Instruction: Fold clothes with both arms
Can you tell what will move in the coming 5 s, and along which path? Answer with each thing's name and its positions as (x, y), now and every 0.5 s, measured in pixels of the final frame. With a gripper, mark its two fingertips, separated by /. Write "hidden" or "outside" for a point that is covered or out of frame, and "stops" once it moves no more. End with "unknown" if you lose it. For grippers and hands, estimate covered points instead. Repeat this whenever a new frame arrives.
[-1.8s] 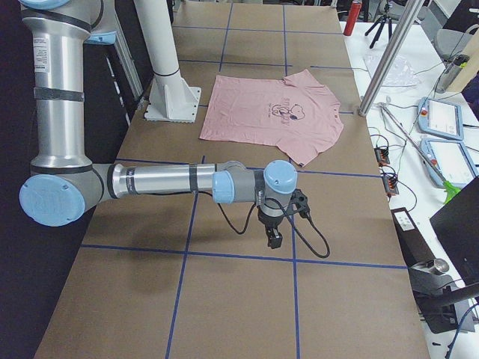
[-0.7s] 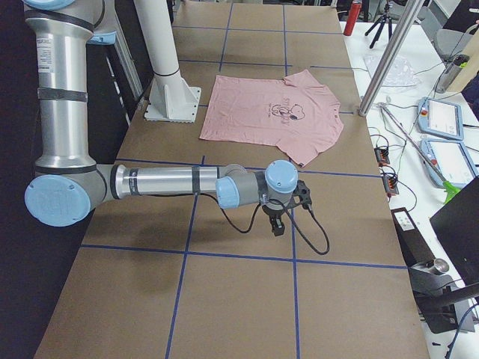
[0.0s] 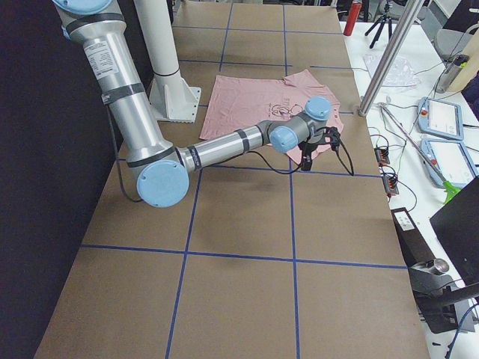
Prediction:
robot's left gripper: outside outside outside outside outside outside outside outside outside (294, 20)/(294, 23) (304, 51)/(305, 57)
robot's right gripper: (301, 152)/(303, 171) (306, 138)/(304, 153) (307, 147)/(303, 158) (306, 156)/(302, 165) (305, 160)/(301, 168) (303, 164)/(303, 164) (306, 146)/(306, 147) (306, 131)/(306, 131) (311, 126)/(309, 130) (308, 111)/(303, 125) (295, 105)/(290, 122)

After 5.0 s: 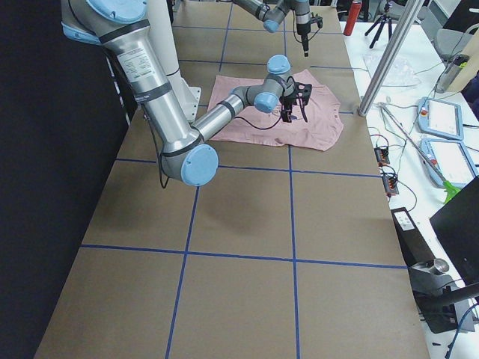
robot's left gripper: (304, 49)/(305, 55) (306, 64)/(307, 70) (304, 69)/(305, 74) (305, 72)/(305, 72) (307, 71)/(307, 71) (309, 81)/(309, 81) (311, 87)/(311, 88) (302, 79)/(304, 83) (284, 68)/(285, 71) (279, 64)/(280, 67) (278, 64)/(279, 67)
robot's right gripper: (296, 106)/(291, 122) (293, 103)/(288, 119) (293, 103)/(288, 119) (293, 103)/(288, 119) (293, 103)/(288, 120) (293, 104)/(288, 121) (293, 106)/(288, 123) (290, 106)/(285, 122) (256, 106)/(249, 121) (224, 114)/(214, 125) (214, 125)/(203, 133)

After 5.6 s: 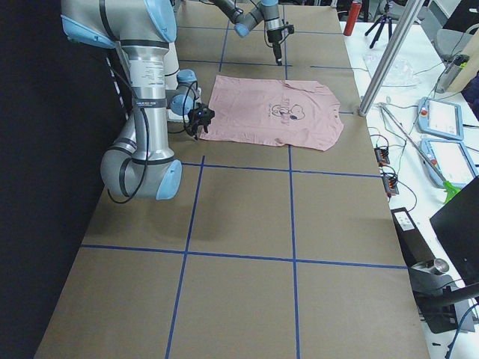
robot's left gripper: (278, 64)/(279, 67) (278, 64)/(280, 67) (278, 64)/(280, 67) (277, 63)/(279, 65) (259, 63)/(262, 65) (236, 71)/(240, 76) (226, 74)/(230, 80) (222, 75)/(226, 81) (219, 76)/(222, 81) (218, 78)/(220, 81) (217, 77)/(217, 77)
robot's right gripper: (207, 133)/(197, 139) (206, 135)/(198, 140) (203, 137)/(200, 139) (202, 135)/(202, 135) (202, 128)/(202, 128) stops

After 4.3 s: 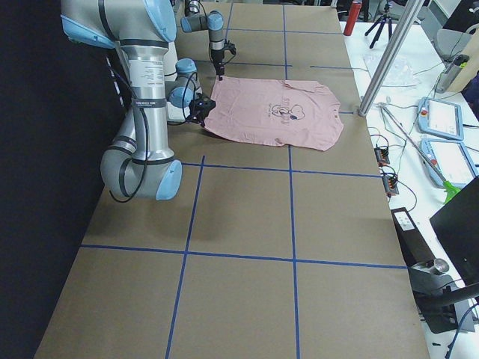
pink T-shirt: (273, 112) (272, 112) (270, 111) (273, 111) (281, 111) (289, 111) (293, 111) (297, 111) stops
robot's left gripper: (218, 77)/(221, 81) (219, 79)/(219, 79) (213, 76)/(213, 77) (210, 70)/(210, 70) (227, 65)/(227, 65) (269, 64)/(269, 64) (297, 61)/(297, 61) (309, 62)/(309, 62) (313, 72)/(313, 72) (311, 76)/(312, 77) (309, 77)/(311, 79)
robot's right gripper: (204, 126)/(203, 127) (204, 126)/(203, 126) (203, 126)/(202, 126) (201, 125)/(201, 125) (231, 114)/(231, 115) (277, 117)/(276, 117) (306, 120)/(306, 120) (320, 122)/(320, 122) (324, 131)/(324, 131) (324, 137)/(324, 137) (325, 140)/(324, 141)

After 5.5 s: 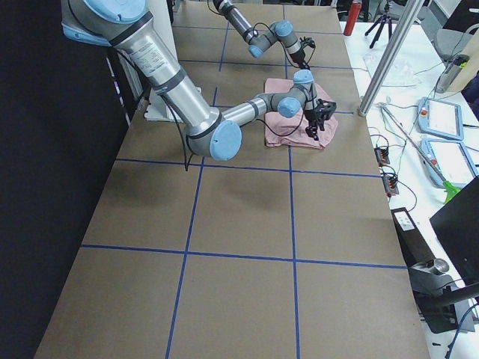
pink T-shirt: (299, 114) (299, 114) (299, 114) (299, 114) (298, 114) (287, 119) (263, 124) (240, 129) (236, 130) stops
robot's left gripper: (308, 77)/(309, 78) (307, 76)/(308, 77) (307, 76)/(308, 77) (307, 76)/(308, 77) (307, 76)/(308, 77) (307, 76)/(308, 77) (304, 77)/(306, 78) (291, 75)/(295, 75) (257, 80)/(262, 83) (243, 86)/(246, 90) (242, 88)/(244, 92)
robot's right gripper: (324, 133)/(319, 141) (287, 127)/(278, 140) (274, 133)/(266, 145) (272, 137)/(266, 147) (269, 141)/(269, 141) (251, 131)/(250, 131) (194, 124)/(194, 124) (188, 114)/(181, 122) (222, 106)/(210, 120) (229, 108)/(217, 122) (230, 108)/(219, 123)

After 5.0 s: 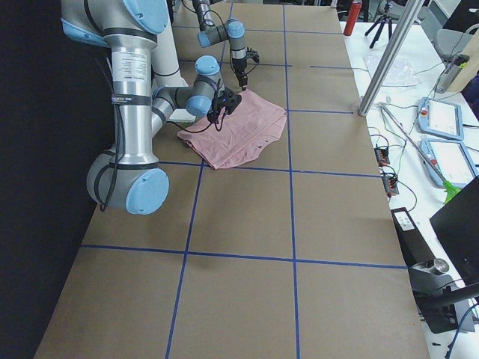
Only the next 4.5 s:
pink T-shirt: (236, 130) (236, 130) (238, 129) (239, 128) (262, 116) (273, 110) (277, 108) stops
robot's left gripper: (242, 88)/(244, 92) (243, 89)/(246, 94) (244, 91)/(246, 94) (253, 89)/(254, 89) (290, 85)/(290, 85) (317, 84)/(317, 84) (310, 74)/(313, 77) (298, 66)/(302, 69) stops
robot's right gripper: (230, 108)/(219, 123) (230, 109)/(219, 123) (230, 109)/(219, 123) (229, 109)/(218, 123) (229, 109)/(218, 123) (231, 105)/(220, 119) (235, 102)/(225, 116) (240, 105)/(231, 117) (241, 110)/(234, 119) (241, 112)/(234, 121)

